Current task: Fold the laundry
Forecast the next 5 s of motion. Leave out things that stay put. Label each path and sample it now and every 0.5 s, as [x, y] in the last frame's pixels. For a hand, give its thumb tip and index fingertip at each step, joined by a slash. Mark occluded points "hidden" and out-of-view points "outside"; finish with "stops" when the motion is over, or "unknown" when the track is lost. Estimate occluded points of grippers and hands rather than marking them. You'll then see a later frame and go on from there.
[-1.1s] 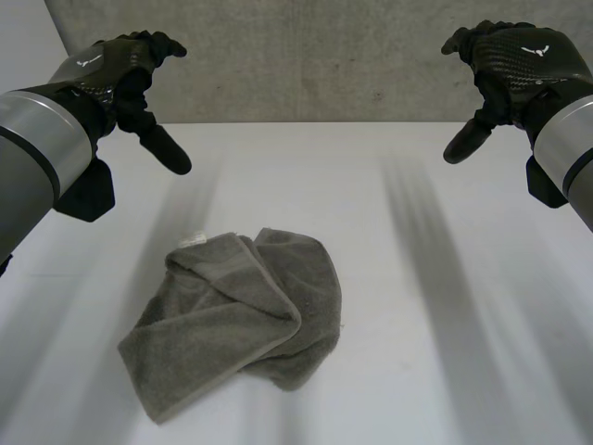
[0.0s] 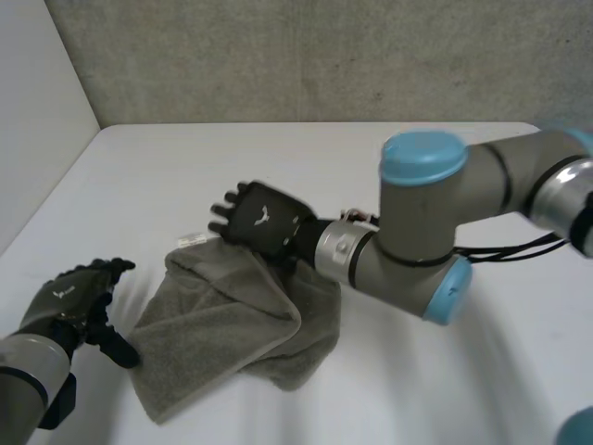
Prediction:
gray towel: [236, 317] [254, 204] [271, 91] [285, 188] [314, 255] [324, 261] [331, 263] [332, 261] [357, 197] [374, 248] [320, 39]
left robot hand: [135, 362]/[133, 265] [139, 228]/[136, 159] [143, 94]/[138, 53] [190, 197]/[200, 160] [197, 272]/[209, 206] [197, 309]/[214, 235] [203, 333]/[220, 284] [209, 300]/[218, 273] [168, 179]/[174, 158] [133, 146]/[140, 123] outside
right robot hand: [257, 262]/[209, 226] [326, 183]/[292, 150] [395, 103]/[375, 74] [404, 234]/[385, 216] [455, 279]/[440, 260] [486, 274]/[475, 254] [485, 282]/[475, 262] [484, 283]/[475, 263] [536, 175]/[525, 154] [527, 135]/[511, 117] outside

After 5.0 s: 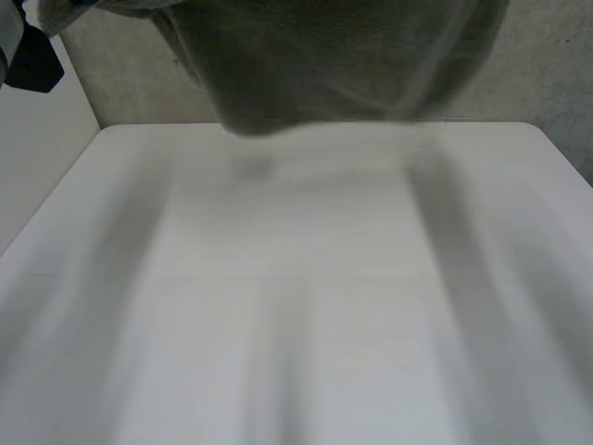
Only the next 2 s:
gray towel: [320, 39] [287, 248] [296, 248] [312, 246] [329, 242]
left robot hand: outside [151, 288]/[158, 266] [134, 271]/[141, 250] [144, 252]/[154, 209] [168, 235]/[181, 163]
right robot hand: outside [431, 276]/[412, 259] [479, 267]/[463, 252] [481, 244]/[468, 230] [459, 219]/[448, 204]

